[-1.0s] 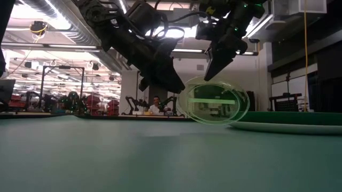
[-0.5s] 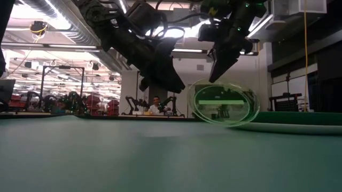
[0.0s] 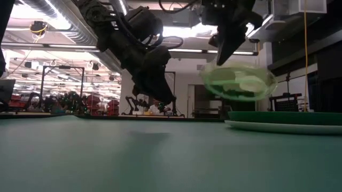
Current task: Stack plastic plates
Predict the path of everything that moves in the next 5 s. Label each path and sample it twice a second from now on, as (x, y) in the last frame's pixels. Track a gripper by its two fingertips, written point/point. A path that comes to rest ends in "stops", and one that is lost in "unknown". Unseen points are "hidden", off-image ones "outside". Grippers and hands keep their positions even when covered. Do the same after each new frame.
translucent light green plate: (239, 82) (265, 77) (284, 89) (291, 103) (286, 108) hidden hidden hidden hidden hidden hidden
robot's left gripper: (170, 102)/(172, 100) (170, 102)/(172, 100) (170, 102)/(172, 100) (170, 102)/(172, 100) (170, 102)/(172, 100) (170, 102)/(172, 100) (170, 101)/(173, 99) (170, 63)/(171, 59) (153, 32)/(154, 27) (129, 10)/(128, 4) outside
robot's right gripper: (219, 66)/(219, 66) (240, 69)/(240, 69) (256, 79)/(256, 79) (263, 101)/(263, 101) (258, 106)/(258, 106) (255, 106)/(253, 107) (255, 106)/(253, 107) (247, 105)/(247, 105) (237, 77)/(237, 77) (245, 31)/(245, 31) outside

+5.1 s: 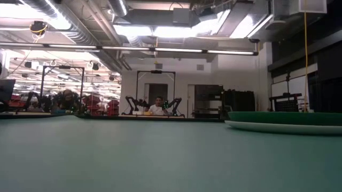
robot's left gripper: outside (70, 2)/outside (83, 14)/(79, 10) (89, 26)/(86, 22) (91, 35)/(87, 32) (91, 48)/(88, 44) stops
robot's right gripper: outside outside (287, 4)/(287, 4) (278, 18)/(278, 18) (268, 38)/(268, 38) (264, 52)/(264, 52) (263, 58)/(263, 58) stops

